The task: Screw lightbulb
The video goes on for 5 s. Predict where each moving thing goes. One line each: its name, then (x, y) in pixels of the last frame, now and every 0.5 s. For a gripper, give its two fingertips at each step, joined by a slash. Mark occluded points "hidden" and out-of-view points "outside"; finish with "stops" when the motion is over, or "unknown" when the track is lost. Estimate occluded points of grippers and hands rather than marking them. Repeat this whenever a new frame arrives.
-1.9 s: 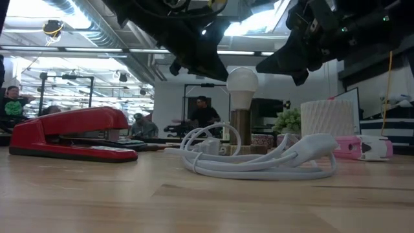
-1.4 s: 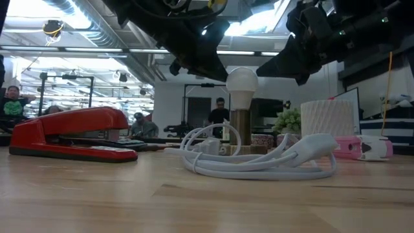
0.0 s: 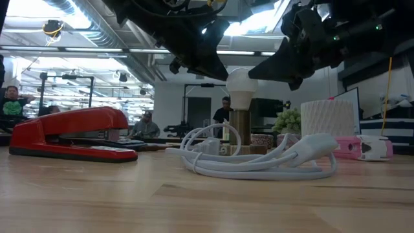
coiled white power cord with switch: (257, 156) (258, 156) (262, 156) (262, 156) (262, 156) (262, 156) (262, 156) (264, 156) (273, 154) stops
robot's right gripper: (250, 74)/(250, 74) (251, 78)/(251, 78) (251, 79)/(251, 79) (252, 79)/(252, 79) (252, 79)/(252, 79) (252, 79)/(252, 80) (253, 80)/(253, 80) (254, 81)/(254, 81) (254, 80)/(254, 81) (254, 80)/(254, 81) (259, 71)/(259, 71)

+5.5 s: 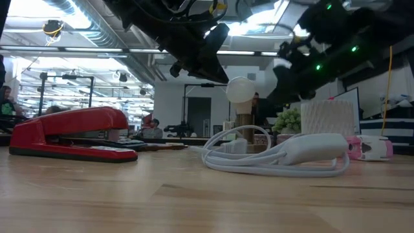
brass lamp socket on wooden base: (244, 138) (244, 138) (244, 138) (242, 138) (241, 138) (241, 138) (240, 138) (240, 138) (240, 138) (238, 138) (235, 138)
robot's left gripper: (227, 81)/(227, 81) (228, 80)/(228, 80) (230, 84)/(230, 84) (231, 83)/(231, 83) (231, 84)/(231, 84) (231, 84)/(231, 84) (250, 56)/(250, 56) (254, 67)/(254, 67) (248, 74)/(248, 73) (244, 74)/(244, 74) (239, 75)/(239, 74)
robot's right gripper: (262, 104)/(263, 104) (252, 125)/(252, 125) (251, 125)/(251, 125) (249, 124)/(249, 124) (248, 122)/(248, 122) stops

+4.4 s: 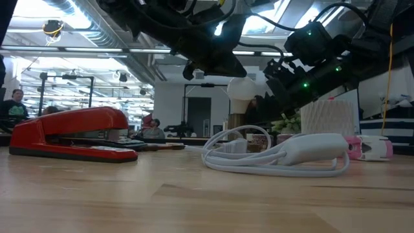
white light bulb: (241, 95) (237, 95) (235, 96) (233, 96) (232, 97) (230, 97) stops
brass lamp socket on wooden base: (238, 138) (235, 138) (234, 138) (233, 138) (231, 138) stops
robot's left gripper: (245, 74)/(245, 74) (240, 74)/(240, 74) (238, 76)/(238, 76) (235, 76)/(235, 76) (233, 78)/(233, 78) stops
robot's right gripper: (247, 120)/(247, 120) (247, 120)/(247, 120) (247, 120)/(247, 120) (245, 116)/(245, 116) (243, 110)/(243, 110) (242, 79)/(242, 79) (233, 70)/(233, 70) (233, 77)/(233, 77) (230, 73)/(230, 73) (230, 72)/(230, 72) (228, 77)/(228, 77)

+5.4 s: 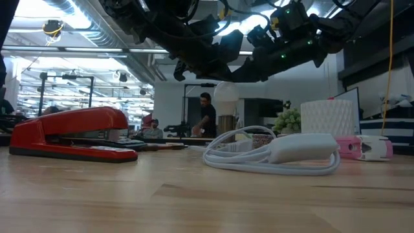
coiled white power cord with switch: (270, 153) (270, 153) (270, 153) (269, 153) (267, 153) (263, 152) (258, 151) (258, 151) (256, 151) (251, 151) (246, 150)
robot's left gripper: (233, 79)/(233, 79) (235, 72)/(235, 72) (224, 88)/(224, 88) (221, 90)/(221, 90) (219, 91)/(219, 91) (217, 91)/(217, 91) (220, 88)/(220, 88) (227, 85)/(227, 85) (223, 88)/(223, 88) (219, 90)/(219, 90) (222, 87)/(222, 87)
robot's right gripper: (225, 82)/(225, 82) (226, 84)/(226, 84) (226, 84)/(226, 84) (226, 84)/(226, 84) (227, 85)/(227, 85) (227, 86)/(227, 86) (227, 86)/(227, 86) (228, 86)/(228, 86) (229, 88)/(229, 88) stops

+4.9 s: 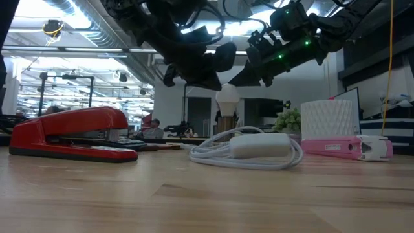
robot's left gripper: (221, 88)/(221, 88) (223, 86)/(223, 86) (222, 87)/(222, 87) (222, 87)/(222, 87) (222, 87)/(222, 87) (222, 87)/(222, 87) (226, 88)/(226, 88) (224, 109)/(224, 109) stops
robot's right gripper: (230, 91)/(230, 91) (228, 86)/(228, 86) (229, 86)/(229, 86) (230, 85)/(230, 85) (230, 83)/(230, 83) (231, 82)/(231, 82) (242, 111)/(242, 111) (232, 128)/(232, 128) (224, 133)/(224, 133) (227, 139)/(227, 139) (225, 140)/(225, 140)

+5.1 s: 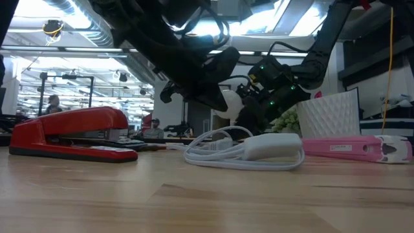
white light bulb: (228, 105) (246, 121) (263, 135) (275, 137) (275, 137) (275, 137) (275, 137) (276, 138) (279, 138) (282, 138) (283, 138)
robot's left gripper: (226, 108)/(226, 108) (224, 110)/(225, 110) (223, 114)/(223, 114) (244, 101)/(244, 101) (243, 104)/(243, 101) (250, 97)/(250, 95) (266, 118)/(266, 117) (260, 136)/(259, 138) (259, 148)/(259, 150) (264, 139)/(266, 140) (263, 149)/(264, 151)
robot's right gripper: (225, 140)/(225, 140) (225, 140)/(225, 140) (225, 139)/(225, 139) (228, 121)/(228, 121) (240, 96)/(240, 97) (244, 45)/(244, 45) (249, 14)/(249, 14) outside outside stops

